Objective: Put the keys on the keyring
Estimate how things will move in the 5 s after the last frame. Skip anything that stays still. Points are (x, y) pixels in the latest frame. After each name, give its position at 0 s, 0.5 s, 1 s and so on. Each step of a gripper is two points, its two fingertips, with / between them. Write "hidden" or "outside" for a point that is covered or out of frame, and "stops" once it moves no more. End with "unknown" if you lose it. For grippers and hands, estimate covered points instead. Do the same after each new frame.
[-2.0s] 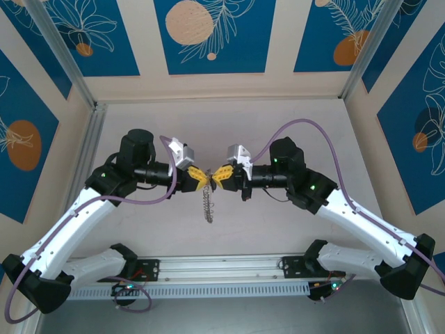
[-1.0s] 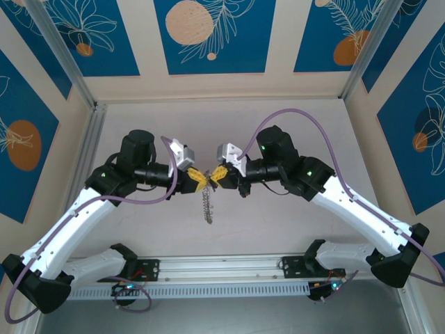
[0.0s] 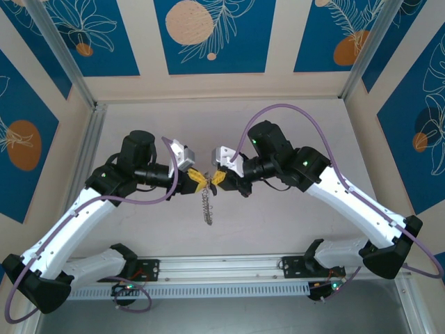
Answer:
robot's right gripper: (213, 183)/(213, 183) (211, 192)/(211, 192) (213, 190)/(213, 189) (217, 185)/(217, 185) stops

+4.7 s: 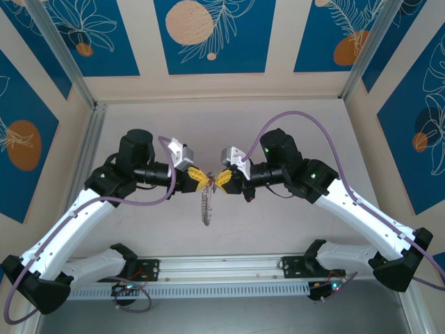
large metal keyring with small rings: (207, 198) (207, 198) (208, 198) (209, 198) (209, 198) (208, 196) (210, 196) (210, 198) (209, 202) (211, 197) (214, 191)
black-headed key: (214, 187) (214, 187) (214, 189) (213, 188) (212, 188) (212, 186) (214, 186) (214, 192) (216, 193) (219, 188) (222, 182)
red-headed key: (211, 183) (210, 182) (211, 182) (210, 183) (209, 183) (209, 182) (208, 182) (209, 183) (214, 184) (218, 179) (222, 174)
robot's left gripper: (208, 182)/(208, 182) (208, 182)/(208, 182) (208, 182)/(208, 182) (208, 182)/(208, 182) (208, 182)/(208, 182) (208, 180)/(208, 180) (208, 180)/(208, 180) (208, 179)/(208, 179) (209, 183)/(209, 183) (213, 177)/(213, 177) (214, 172)/(214, 172)
robot's right gripper: (216, 184)/(216, 184) (216, 184)/(216, 184) (217, 186)/(217, 185) (215, 185)/(215, 185) (215, 184)/(215, 184) (214, 184)/(214, 183) (216, 179)/(216, 179) (213, 189)/(213, 188) (218, 191)/(218, 190) (224, 181)/(224, 181) (227, 181)/(227, 180)

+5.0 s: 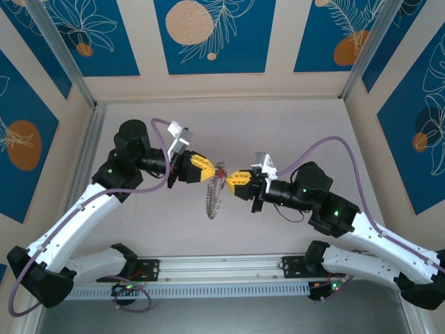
robot's right gripper: (227, 180)/(227, 180) (223, 180)/(223, 180) (222, 179)/(222, 179) (222, 177)/(222, 177) (221, 176)/(221, 176) stops

